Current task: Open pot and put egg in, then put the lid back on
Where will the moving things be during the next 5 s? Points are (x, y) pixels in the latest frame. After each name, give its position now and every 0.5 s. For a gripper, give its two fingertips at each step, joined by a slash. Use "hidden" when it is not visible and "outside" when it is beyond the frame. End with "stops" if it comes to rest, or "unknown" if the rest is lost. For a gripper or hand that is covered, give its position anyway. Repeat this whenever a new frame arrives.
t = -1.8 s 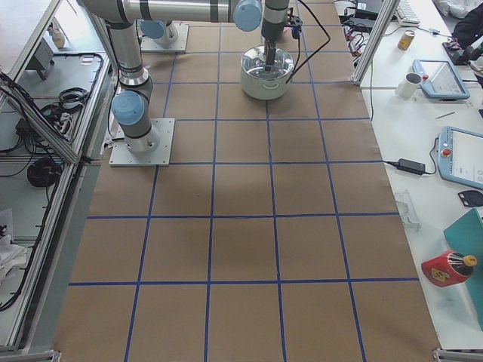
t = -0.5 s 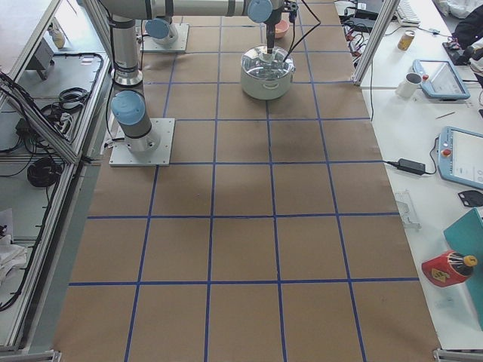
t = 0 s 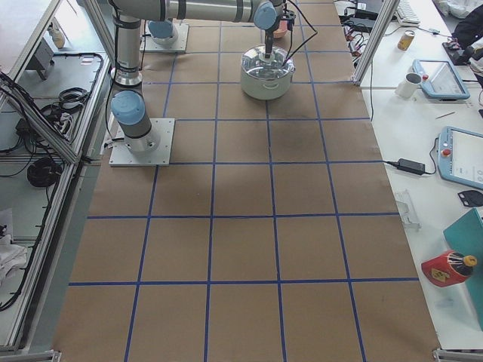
glass pot lid: (267, 62) (267, 62) (267, 62) (268, 60) (268, 56) (269, 52) (275, 62) (283, 77) (285, 87) (285, 92) (285, 92)
robot's left gripper: (282, 1)/(283, 11) (280, 13)/(281, 22) (278, 19)/(280, 27) (275, 23)/(278, 31) (273, 27)/(275, 35) (274, 29)/(277, 36) (275, 30)/(278, 37) (275, 33)/(277, 37) (276, 30)/(278, 34) (278, 13)/(279, 17) (281, 16)/(282, 21)
robot's right gripper: (268, 45)/(267, 58) (270, 47)/(269, 60) (270, 49)/(269, 61) (268, 52)/(267, 62) (268, 53)/(268, 60) (270, 44)/(270, 51) (279, 53)/(280, 60) (284, 66)/(286, 74) (285, 79)/(288, 87) stops

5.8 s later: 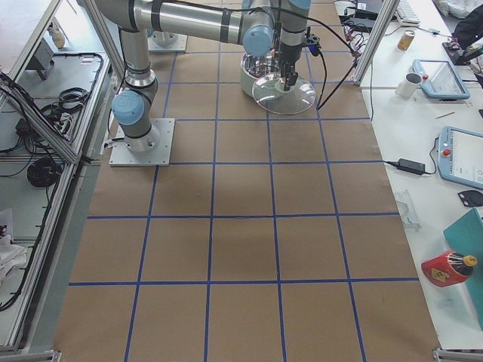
glass pot lid: (284, 93) (284, 93) (284, 93) (283, 93) (283, 93) (283, 93) (283, 93) (283, 92) (282, 89) (280, 77) (275, 65)
robot's left gripper: (277, 53)/(278, 58) (272, 61)/(273, 66) (269, 65)/(269, 70) (267, 69)/(268, 74) (266, 72)/(266, 78) (264, 74)/(264, 79) (266, 75)/(267, 80) (266, 71)/(267, 81) (269, 59)/(270, 69) (273, 31)/(275, 41) outside/(276, 7)
robot's right gripper: (283, 82)/(287, 91) (283, 82)/(287, 90) (283, 82)/(287, 90) (283, 82)/(286, 90) (282, 82)/(286, 90) (282, 82)/(287, 90) (282, 82)/(286, 90) (282, 82)/(286, 90) (282, 80)/(286, 89) (280, 68)/(284, 76) (274, 49)/(277, 56)

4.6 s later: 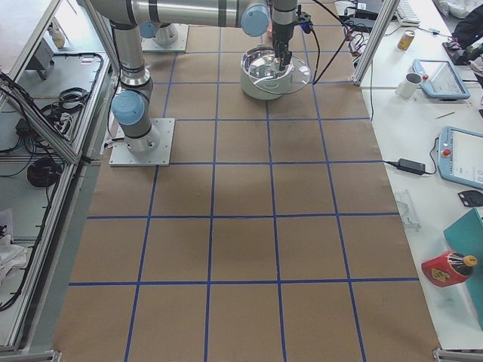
glass pot lid: (279, 74) (274, 62) (269, 51) (267, 56) (266, 59) stops
robot's left gripper: (274, 22)/(276, 32) outside/(275, 1) outside outside stops
robot's right gripper: (278, 63)/(282, 71) (273, 45)/(276, 52) (270, 41)/(272, 48) (267, 47)/(269, 53) (266, 51)/(268, 57) stops

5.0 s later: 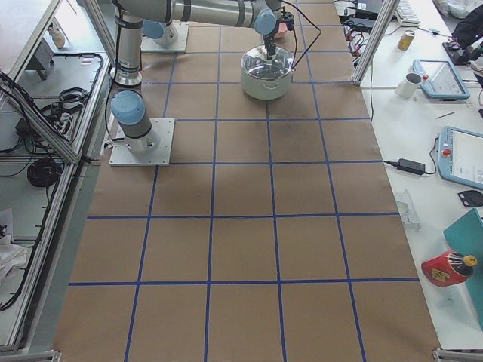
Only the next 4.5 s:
robot's right gripper: (268, 53)/(269, 60) (268, 54)/(270, 60) (268, 53)/(270, 60) (267, 47)/(270, 60) (267, 47)/(270, 60) (267, 47)/(270, 60) (272, 46)/(274, 60) (277, 48)/(276, 63) (275, 54)/(274, 70) (273, 59)/(272, 75)

